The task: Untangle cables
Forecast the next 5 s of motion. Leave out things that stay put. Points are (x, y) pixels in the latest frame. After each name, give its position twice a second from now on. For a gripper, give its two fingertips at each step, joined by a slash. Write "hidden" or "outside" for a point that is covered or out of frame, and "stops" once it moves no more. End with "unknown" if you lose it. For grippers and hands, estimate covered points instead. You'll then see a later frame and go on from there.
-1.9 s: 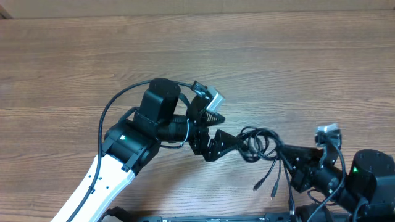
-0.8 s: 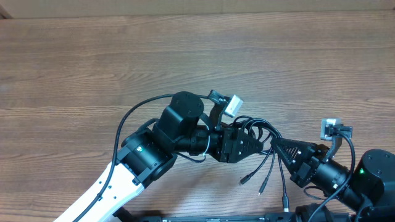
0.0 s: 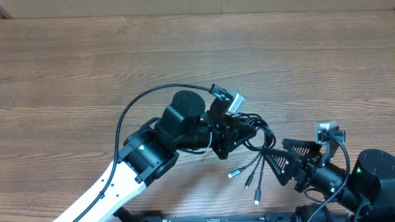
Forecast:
tangled black cables: (256, 142) (255, 147) (254, 143) (247, 125) (253, 140) (257, 142) (253, 131) (259, 149) (260, 141) (264, 141) (267, 141)
robot's left gripper: (255, 132)/(255, 132) (258, 142)/(258, 142) (255, 131)/(256, 131) (241, 111)/(241, 111) (262, 145)/(262, 145) (259, 125)/(259, 125) (250, 112)/(250, 112) (265, 137)/(265, 137) (267, 126)/(267, 126) (270, 126)/(270, 126) (274, 130)/(274, 130)
robot's right gripper: (263, 150)/(282, 142) (271, 150)/(277, 146) (266, 155)/(266, 155) (258, 172)/(263, 162) (269, 153)/(271, 151) (269, 154)/(269, 154) (258, 166)/(277, 147) (269, 155)/(271, 154) (268, 157)/(271, 154) (264, 160)/(279, 148) (273, 153)/(274, 152)

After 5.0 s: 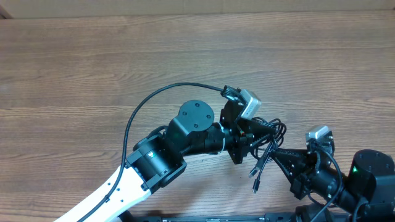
tangled black cables: (267, 141) (268, 137) (268, 133) (267, 131) (269, 139) (276, 148) (257, 157) (246, 149) (252, 127) (257, 114) (254, 112)
robot's left gripper: (274, 130)/(274, 130) (275, 130)/(275, 131) (267, 112)/(267, 112) (258, 96)/(258, 96) (278, 131)/(278, 131) (279, 158)/(279, 158) (264, 151)/(264, 151) (258, 135)/(258, 135) (260, 93)/(260, 93) (260, 74)/(260, 74) (272, 76)/(272, 76)
robot's right gripper: (273, 153)/(274, 152) (273, 152)/(273, 152) (266, 155)/(266, 155) (264, 158)/(265, 157) (266, 155)/(289, 143) (276, 147)/(304, 144) (299, 141)/(328, 156) (303, 138)/(332, 156) (280, 137)/(307, 143) (257, 135)/(280, 136) (253, 120)/(253, 120)

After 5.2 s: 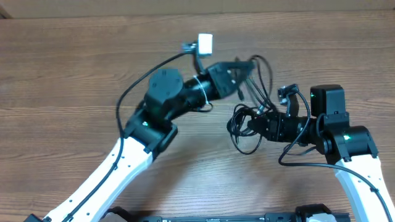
tangled black cables: (251, 113) (233, 132) (242, 132) (264, 113) (254, 130) (246, 136) (244, 130) (246, 123) (244, 121) (239, 122) (239, 127)
robot's left gripper: (256, 66)/(257, 65) (166, 122)/(192, 104) (149, 144)/(178, 129) (199, 100)/(217, 108) (218, 102)/(222, 122) (227, 106)/(224, 131) (240, 111)/(245, 129) (246, 100)/(256, 103) (251, 101)/(252, 101) (211, 100)/(212, 100) (240, 114)/(240, 114)
robot's right gripper: (250, 123)/(251, 123) (243, 130)/(243, 130) (258, 122)/(258, 122) (287, 95)/(287, 95) (263, 117)/(263, 117) (256, 122)/(256, 122) (259, 106)/(259, 106) (260, 104)/(260, 104) (252, 104)/(264, 89) (251, 121)/(270, 97) (257, 125)/(265, 115)

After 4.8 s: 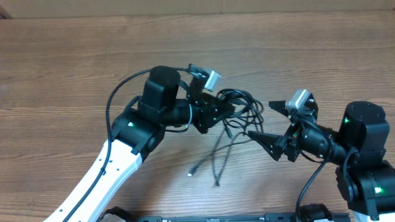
tangled black cables: (236, 123) (240, 129) (235, 120) (233, 123) (232, 126) (232, 128) (237, 133) (241, 141) (246, 149) stops
robot's left gripper: (233, 108)/(233, 108) (240, 113)/(240, 113) (216, 92)/(216, 92) (231, 109)/(231, 109) (239, 121)/(239, 121) (215, 105)/(215, 105) (232, 119)/(232, 119) (237, 127)/(237, 127) (243, 140)/(243, 140) (240, 137)/(240, 137) (240, 130)/(240, 130)
robot's right gripper: (251, 131)/(268, 105) (262, 128)/(262, 128) (262, 138)/(262, 138) (258, 138)/(267, 126) (260, 134)/(260, 134) (258, 138)/(258, 138) (253, 147)/(275, 122) (266, 131)/(296, 119) (274, 124)/(307, 122) (290, 125)/(325, 133) (255, 149)/(280, 128)

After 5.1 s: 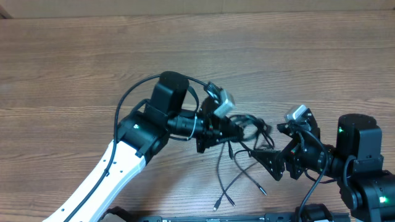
tangled black cables: (246, 147) (249, 159) (254, 154) (258, 141) (253, 142) (251, 142) (241, 142) (243, 147) (250, 156) (256, 146) (254, 135)
robot's left gripper: (243, 135)/(243, 135) (249, 148)/(249, 148) (228, 122)/(246, 143) (219, 122)/(239, 127) (236, 123)/(250, 130) (243, 125)/(243, 126) (237, 121)/(237, 121) (242, 131)/(242, 131) (247, 139)/(247, 141) (232, 125)/(250, 139) (234, 128)/(255, 128)
robot's right gripper: (253, 151)/(276, 127) (262, 141)/(262, 141) (267, 135)/(267, 135) (275, 122)/(275, 122) (267, 124)/(267, 124) (264, 126)/(264, 126) (256, 138)/(282, 127) (257, 140)/(284, 123) (265, 136)/(266, 136) (278, 126)/(278, 126) (273, 119)/(273, 119)

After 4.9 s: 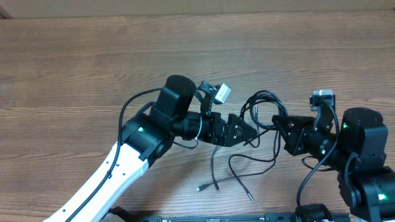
tangled black cables: (256, 134) (249, 138) (247, 141) (244, 143) (242, 145) (240, 146) (239, 147) (238, 147) (236, 148) (223, 148) (214, 141)
robot's left gripper: (235, 130)/(255, 133) (231, 123)/(253, 116) (249, 120)/(250, 120) (241, 123)/(241, 123) (237, 127)/(237, 127) (241, 127)/(241, 127) (243, 124)/(243, 125) (243, 123)/(243, 124) (244, 125)/(244, 125) (220, 129)/(221, 129) (190, 119)/(190, 119)
robot's right gripper: (275, 118)/(275, 118) (266, 124)/(266, 124) (265, 128)/(265, 128) (257, 139)/(275, 134) (259, 144)/(273, 135) (253, 150)/(270, 135) (249, 155)/(261, 136) (246, 148)/(253, 135) (245, 137)/(248, 134) (241, 143)/(241, 143) (243, 144)/(247, 137)

